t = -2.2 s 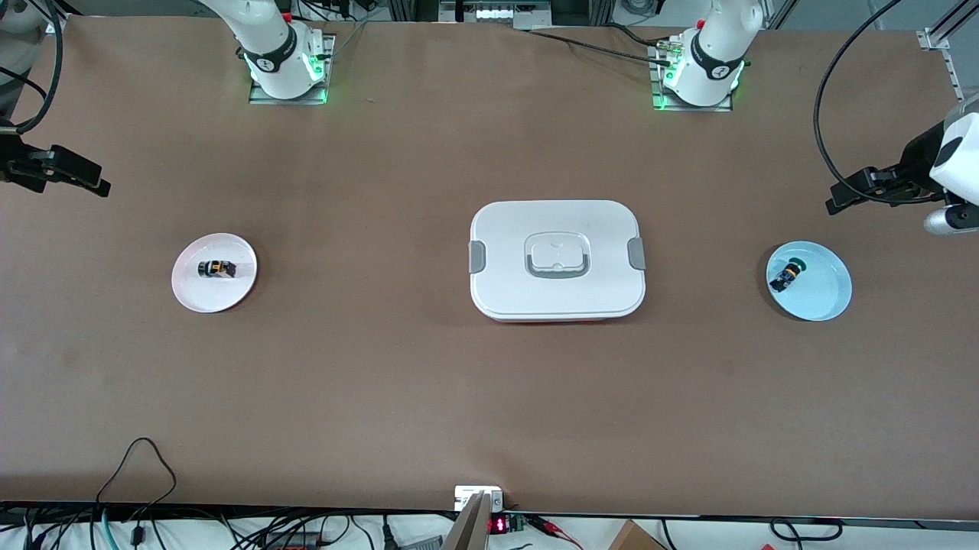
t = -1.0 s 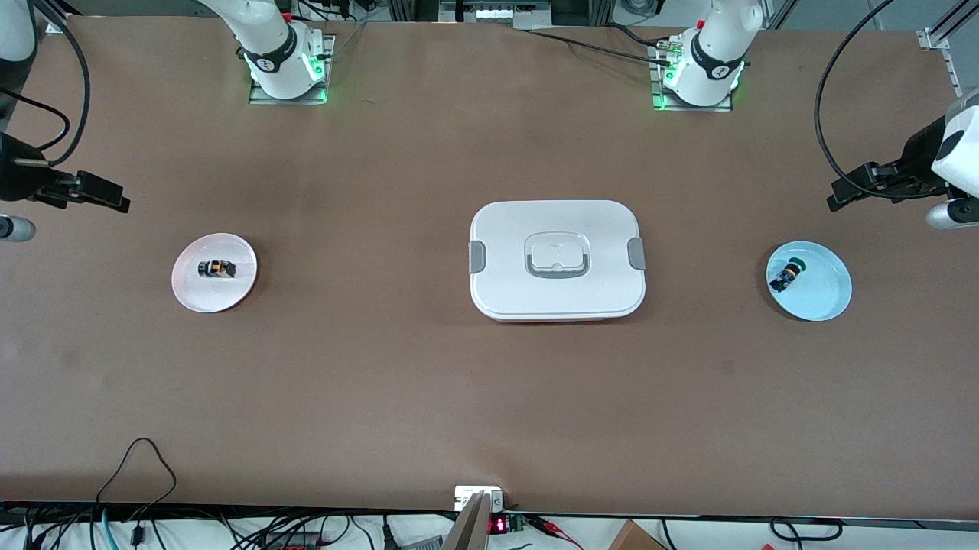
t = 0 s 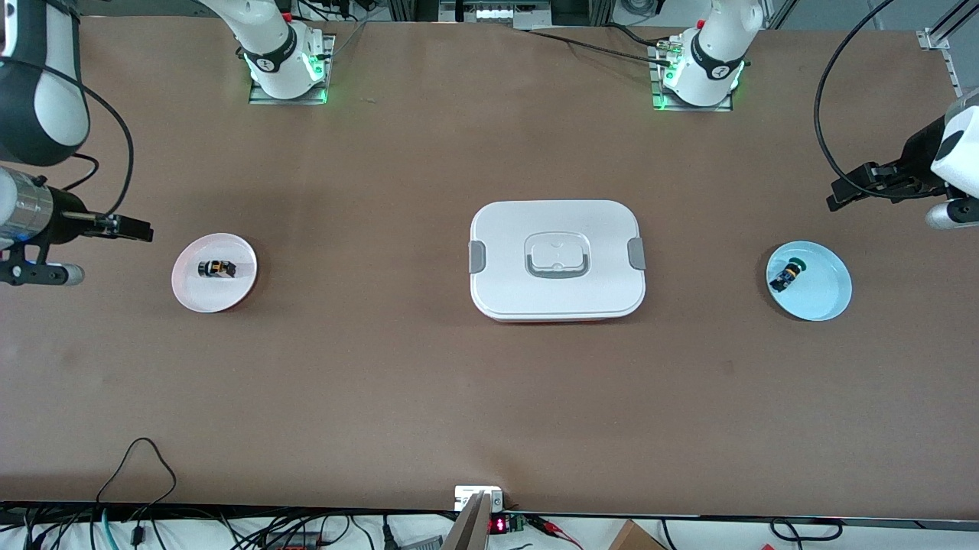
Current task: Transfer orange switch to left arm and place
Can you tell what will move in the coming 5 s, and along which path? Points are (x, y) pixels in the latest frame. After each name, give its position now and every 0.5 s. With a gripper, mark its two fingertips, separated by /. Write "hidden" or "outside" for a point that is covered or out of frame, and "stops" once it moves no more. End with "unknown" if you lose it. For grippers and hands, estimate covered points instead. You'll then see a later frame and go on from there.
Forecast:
orange and black switch: (217, 269) (217, 269) (217, 269) (217, 269) (217, 269) (217, 269) (217, 269) (217, 269) (216, 269) (205, 268) (186, 265)
robot's right gripper: (91, 228)/(145, 233) (122, 251)/(172, 256) (155, 266)/(200, 267) (172, 277)/(214, 275) (178, 272)/(219, 270) (185, 268)/(225, 266) (190, 265)/(230, 263) (193, 265)/(231, 263) (197, 268)/(227, 264) (185, 269)/(217, 264) (153, 269)/(191, 260)

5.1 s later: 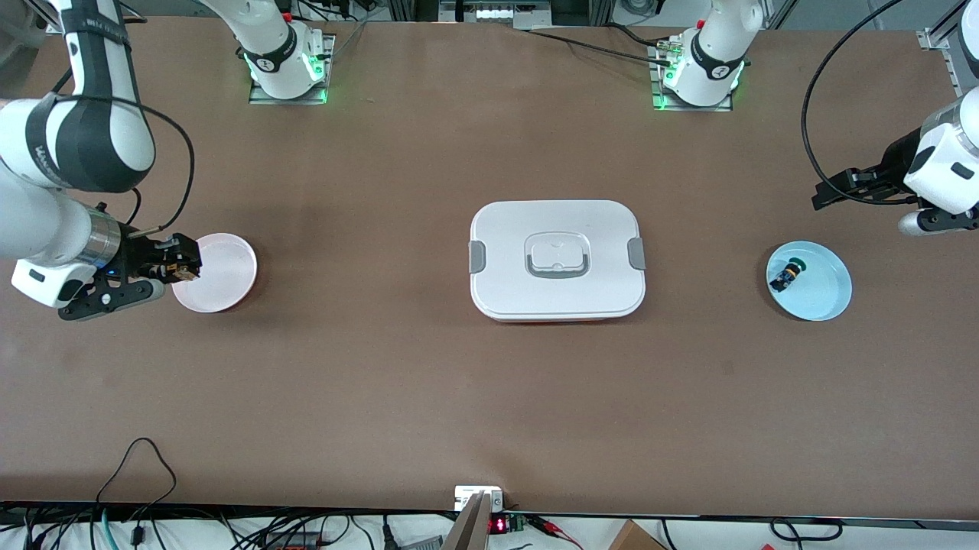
orange and black switch: (184, 264) (230, 253) (304, 248) (382, 231) (438, 228) (501, 222) (519, 216) (527, 212) (527, 213) (529, 214) (566, 218)
robot's left gripper: (815, 204)/(870, 197) (795, 189)/(842, 187) (767, 179)/(799, 183) (723, 172)/(731, 177) (643, 168)/(638, 176) (561, 178)/(560, 186) (547, 193)/(546, 202) (533, 207)/(534, 212) (520, 211)/(521, 214) (519, 213)/(521, 215) (546, 217)/(546, 219)
robot's right gripper: (156, 270)/(193, 259) (217, 261)/(248, 236) (294, 269)/(311, 228) (381, 254)/(389, 207) (442, 255)/(444, 207) (507, 249)/(511, 200) (523, 240)/(527, 191) (536, 232)/(539, 184) (533, 236)/(536, 187) (532, 236)/(536, 188) (526, 244)/(531, 180)

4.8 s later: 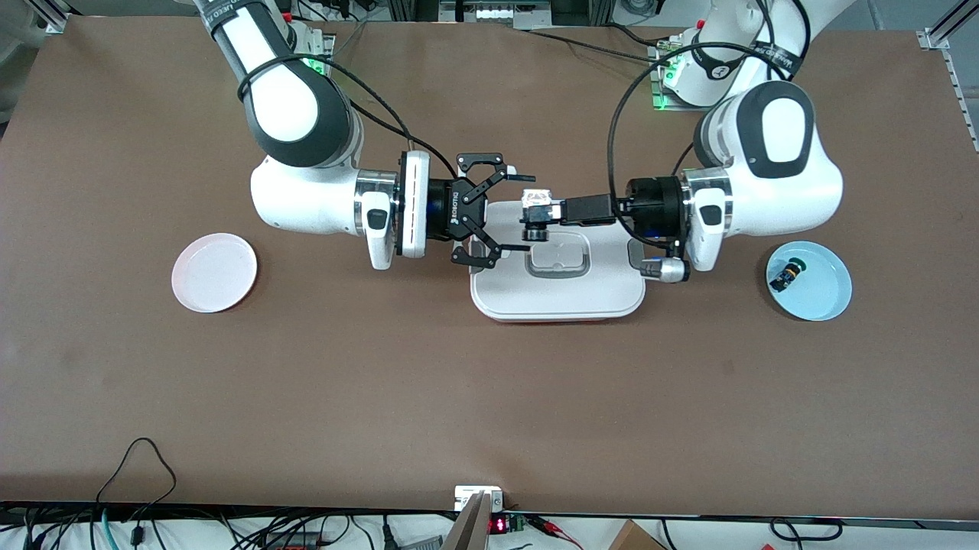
orange and black switch: (535, 215) (624, 224) (735, 227) (814, 233) (846, 259) (838, 272) (832, 275) stops
robot's left gripper: (528, 215)/(529, 217) (611, 221)/(613, 224) (726, 227)/(738, 229) (806, 234)/(822, 235) (837, 260)/(854, 262) (830, 273)/(846, 276) (824, 275)/(840, 279) (821, 274)/(843, 280) (822, 279)/(865, 288) (849, 278)/(904, 290) (840, 245)/(898, 262)
robot's right gripper: (527, 243)/(532, 181) (514, 253)/(520, 190) (415, 286)/(425, 226) (314, 286)/(324, 232) (270, 258)/(295, 224) (226, 234)/(266, 220) (115, 225)/(172, 221) (44, 207)/(104, 210) (55, 196)/(114, 201) (70, 195)/(129, 198) (69, 193)/(128, 196)

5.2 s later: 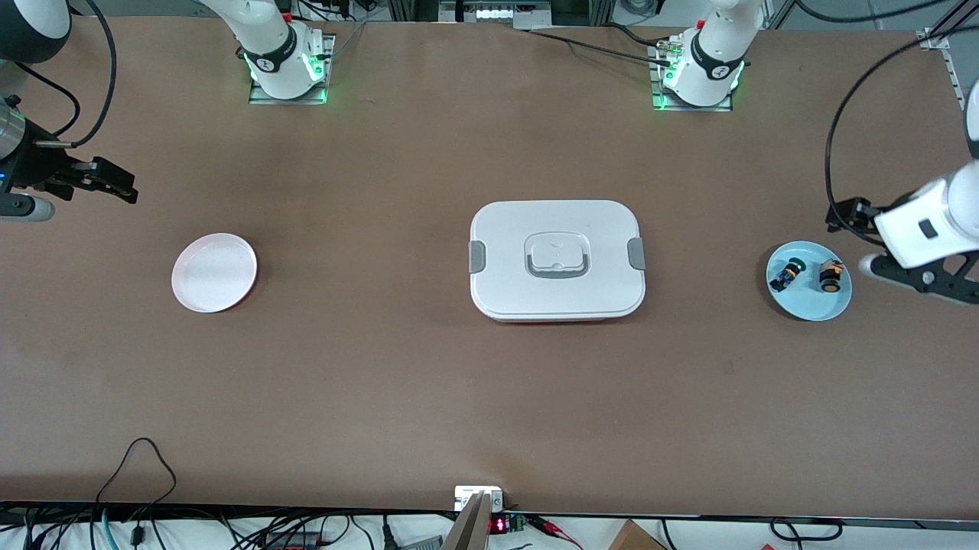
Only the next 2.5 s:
robot's left gripper: (832, 226)/(893, 244) (800, 175)/(866, 193) (820, 184)/(880, 190) (808, 206)/(868, 210) (816, 215)/(878, 219) (815, 220)/(877, 224)

